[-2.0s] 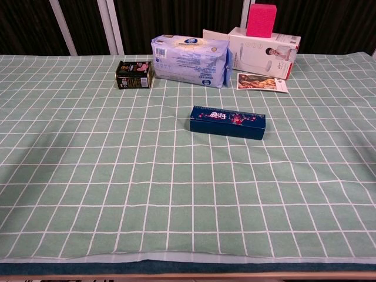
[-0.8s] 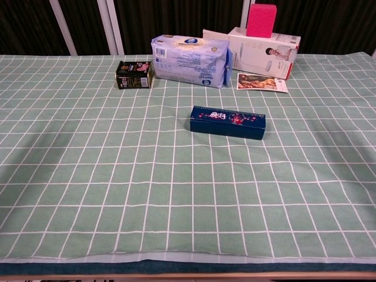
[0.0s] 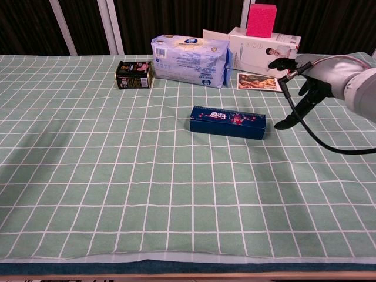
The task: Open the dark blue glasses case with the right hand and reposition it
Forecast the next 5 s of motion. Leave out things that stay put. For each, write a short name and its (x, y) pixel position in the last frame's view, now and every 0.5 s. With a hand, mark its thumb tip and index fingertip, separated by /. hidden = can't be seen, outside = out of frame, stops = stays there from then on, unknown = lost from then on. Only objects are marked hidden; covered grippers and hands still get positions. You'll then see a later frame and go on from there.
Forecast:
right robot hand: (275, 127)/(269, 66) (261, 133)/(256, 79) (256, 132)/(251, 79) (256, 127)/(253, 74) (243, 128)/(242, 77) (236, 131)/(234, 86) (225, 129)/(222, 90) (220, 129)/(216, 93) (220, 130)/(216, 96) (222, 131)/(217, 100) (224, 128)/(218, 100)

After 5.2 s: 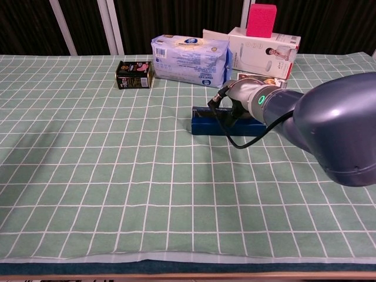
dark blue glasses case: (229, 121) (228, 115) (228, 117) (227, 118) (227, 118) (214, 126) (210, 151) (235, 169) (265, 172) (277, 171) (281, 170)
wire-rimmed eyeglasses: hidden hidden hidden hidden hidden hidden hidden (251, 161) (274, 156) (280, 152) (281, 150)
right robot hand: (224, 125)/(219, 98) (237, 99)/(230, 80) (233, 98)/(227, 77) (256, 131)/(250, 109) (227, 142)/(224, 120) (215, 156)/(214, 133) (235, 176)/(227, 155) (278, 183)/(264, 170) (314, 176)/(303, 167) (323, 167)/(314, 160) (321, 159)/(313, 152)

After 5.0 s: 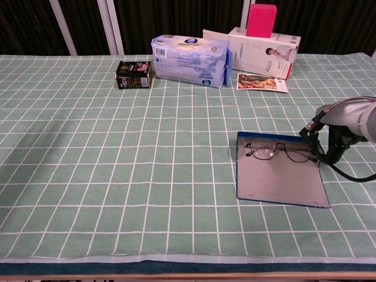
right robot hand: (321, 159)/(313, 152) (320, 152)/(312, 145) (301, 120)/(293, 110) (289, 134)/(285, 123) (283, 137)/(278, 126) (280, 139)/(277, 131) (281, 141)/(277, 134) (280, 141)/(276, 135) (281, 141)/(277, 135) (282, 143)/(278, 135) (280, 140)/(277, 132)

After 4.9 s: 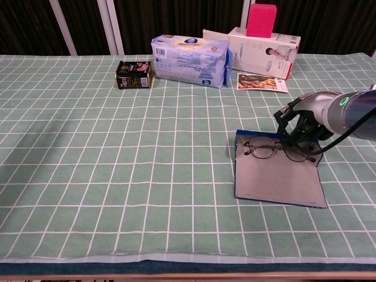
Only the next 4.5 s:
dark blue glasses case: (279, 169) (269, 158) (263, 143) (268, 136) (270, 135) (265, 124) (257, 107) (250, 98) (247, 97) (245, 100)
wire-rimmed eyeglasses: (279, 149) (271, 138) (266, 125) (270, 122) (273, 143) (270, 146) (263, 140) stops
right robot hand: (281, 142)/(278, 135) (274, 130)/(273, 123) (269, 120)/(268, 110) (274, 118)/(270, 104) (276, 119)/(272, 103) (272, 108)/(268, 92) (264, 90)/(261, 74) (256, 78)/(255, 59) (253, 72)/(255, 34) (270, 80)/(270, 27)

